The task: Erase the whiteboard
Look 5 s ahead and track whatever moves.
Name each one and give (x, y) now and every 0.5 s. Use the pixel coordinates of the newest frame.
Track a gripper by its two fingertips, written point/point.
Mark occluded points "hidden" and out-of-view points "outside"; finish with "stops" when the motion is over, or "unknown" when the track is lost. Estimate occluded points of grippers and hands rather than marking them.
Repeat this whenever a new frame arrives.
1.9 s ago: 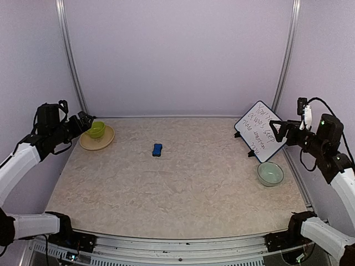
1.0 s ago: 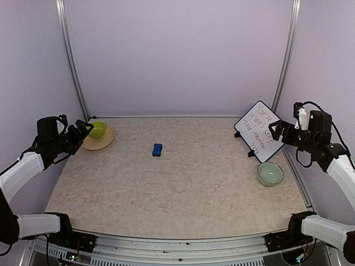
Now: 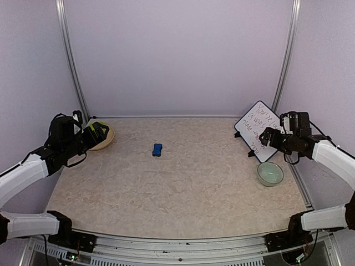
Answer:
robot's left gripper: (93, 138)/(108, 128) (95, 139)/(111, 129) (94, 139)/(110, 129) (93, 139)/(109, 130) (92, 140)/(109, 130) (92, 140)/(109, 130) (93, 141)/(110, 132) (94, 143)/(110, 134) (95, 145)/(111, 136) stops
robot's right gripper: (260, 136)/(278, 143) (246, 133)/(264, 141) (245, 134)/(261, 143) (245, 140)/(257, 148) (245, 143)/(256, 151) (246, 146)/(255, 153) (246, 148)/(254, 154) (247, 150)/(254, 155) (248, 149)/(255, 154) (249, 151)/(254, 155) (250, 152)/(253, 154)

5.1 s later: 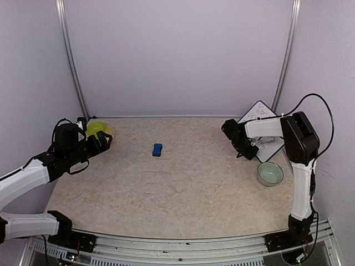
blue-framed whiteboard: (262, 131) (260, 130) (255, 129) (243, 127) (233, 126) (221, 126) (208, 129) (201, 131) stops
robot's left gripper: (95, 146)/(111, 137) (95, 146)/(111, 137) (95, 146)/(111, 137) (96, 146)/(111, 137) (96, 146)/(111, 137) (96, 148)/(112, 139) (97, 150)/(112, 141) (100, 153)/(116, 144) (107, 151)/(125, 143) (101, 135)/(119, 126) (105, 139)/(123, 131)
robot's right gripper: (250, 152)/(253, 154) (250, 152)/(252, 153) (248, 152)/(250, 153) (241, 151)/(243, 152) (233, 151)/(235, 152) (227, 152)/(229, 152) (213, 155)/(216, 155) (207, 157)/(210, 158) (203, 157)/(213, 158) (202, 156)/(218, 156) (207, 142)/(229, 142)

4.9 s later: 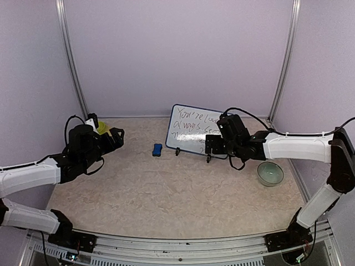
robot's left gripper: (105, 139)/(123, 131) (130, 140)/(150, 137) (145, 139)/(164, 139) (147, 142)/(165, 142) (147, 144)/(163, 146) (148, 146)/(163, 147) (150, 147)/(162, 148) (153, 149)/(162, 151) (155, 149)/(160, 149) (154, 149)/(158, 149) (146, 143)/(151, 143)
robot's right gripper: (207, 142)/(229, 142) (230, 137)/(251, 141) (229, 142)/(249, 145) (229, 144)/(248, 147) (228, 144)/(248, 147) (227, 145)/(247, 148) (227, 146)/(247, 149) (227, 147)/(246, 150) (225, 149)/(244, 152) (218, 154)/(238, 155) (210, 153)/(230, 153)

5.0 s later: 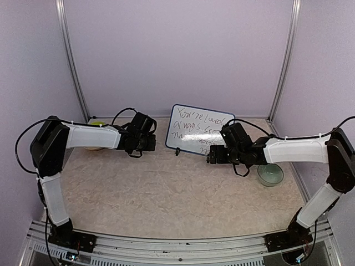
blue-framed whiteboard: (200, 131) (200, 131) (200, 131) (200, 131) (200, 132) (198, 135) (196, 139) (192, 144) (186, 148) stops
robot's left gripper: (146, 143)/(151, 143) (140, 145)/(145, 145) (135, 144)/(140, 143) (133, 144)/(138, 144) (133, 144)/(138, 144) (133, 144)/(138, 144) (133, 144)/(138, 143) (132, 141)/(137, 140) (132, 141)/(137, 141) (133, 141)/(137, 141) (135, 142)/(140, 142)
robot's right gripper: (210, 153)/(230, 153) (204, 151)/(222, 153) (202, 157)/(217, 159) (202, 155)/(213, 157) (205, 156)/(212, 157) (208, 157)/(210, 157) (207, 160)/(210, 161) (202, 171)/(205, 172) (189, 178)/(200, 178) (188, 157)/(207, 155) (219, 124)/(234, 121)

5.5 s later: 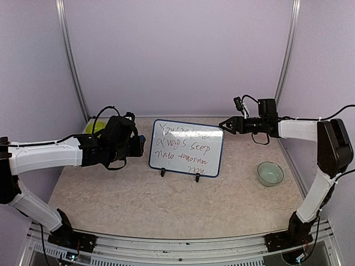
blue-framed whiteboard: (186, 148) (186, 148) (186, 148) (184, 148) (186, 152) (191, 157) (190, 159) (187, 159) (184, 159) stops
blue eraser: (141, 141) (142, 142) (143, 144) (143, 144) (143, 144) (143, 144) (148, 140) (154, 134) (160, 128) (159, 131) (158, 132)
robot's left gripper: (137, 143)/(141, 143) (137, 143)/(142, 143) (138, 146)/(143, 146) (138, 146)/(143, 146) (138, 146)/(142, 146) (139, 146)/(143, 146) (140, 146)/(144, 146) (147, 140)/(151, 140) (156, 129)/(160, 131) (154, 133)/(158, 134) (155, 134)/(159, 135)
robot's right gripper: (221, 125)/(228, 125) (217, 126)/(220, 126) (215, 127)/(216, 127) (213, 128)/(214, 128) (214, 134)/(214, 134) (222, 142)/(223, 142) (220, 152)/(221, 152) (215, 149)/(216, 149) (214, 148)/(214, 148) stops

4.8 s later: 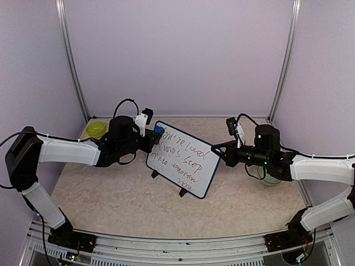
blue eraser: (158, 132) (158, 132) (159, 131) (160, 131) (160, 131) (161, 130) (162, 130) (162, 130) (162, 129) (161, 135) (160, 141)
robot's left gripper: (155, 133)/(159, 135) (154, 133)/(158, 134) (156, 131)/(160, 133) (155, 137)/(159, 139) (154, 139)/(158, 141) (159, 129)/(163, 130) (155, 143)/(159, 144) (156, 140)/(159, 141) (160, 130)/(164, 131) (157, 144)/(161, 145) (159, 138)/(163, 139)

